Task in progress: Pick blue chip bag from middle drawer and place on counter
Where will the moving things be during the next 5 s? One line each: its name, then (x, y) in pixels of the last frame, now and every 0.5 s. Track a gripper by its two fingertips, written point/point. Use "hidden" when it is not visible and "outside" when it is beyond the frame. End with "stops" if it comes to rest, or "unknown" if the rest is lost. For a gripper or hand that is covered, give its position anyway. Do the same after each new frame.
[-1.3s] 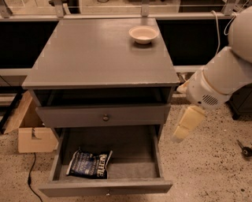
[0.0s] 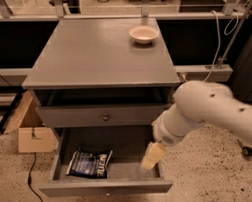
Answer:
blue chip bag: (89, 164) (89, 164) (89, 164) (89, 164) (89, 164) (89, 164) (89, 164) (88, 165) (89, 163) (90, 160) (87, 159)
robot gripper with yellow fingers: (144, 170)/(152, 125) (124, 173)/(135, 134) (114, 172)/(125, 136) (107, 169)/(118, 134) (100, 166)/(109, 133) (94, 166)/(103, 135) (95, 168)/(103, 141) (97, 167)/(103, 150) (99, 165)/(102, 157) (100, 163)/(101, 159) (96, 166)/(97, 162)

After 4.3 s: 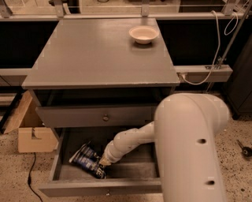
blue chip bag: (89, 161) (89, 159) (83, 161) (81, 160) (80, 159) (80, 137) (81, 106) (81, 102) (88, 89) (99, 71) (108, 64)
robot gripper with yellow fingers: (100, 163)/(102, 159) (98, 164)/(99, 160) (93, 170)/(94, 165) (92, 169)/(94, 164) (92, 166)/(94, 160) (95, 144)/(97, 138) (99, 115)/(100, 108) (99, 111)/(100, 104) (104, 95)/(106, 88) (113, 73)/(115, 67) (119, 63)/(121, 58)

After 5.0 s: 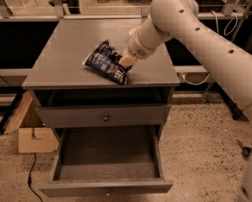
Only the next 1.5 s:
blue chip bag: (108, 64) (113, 57) (120, 52) (119, 53)
robot gripper with yellow fingers: (119, 63)/(121, 58) (122, 57)/(125, 49) (124, 54)/(130, 35) (129, 53)/(140, 27)

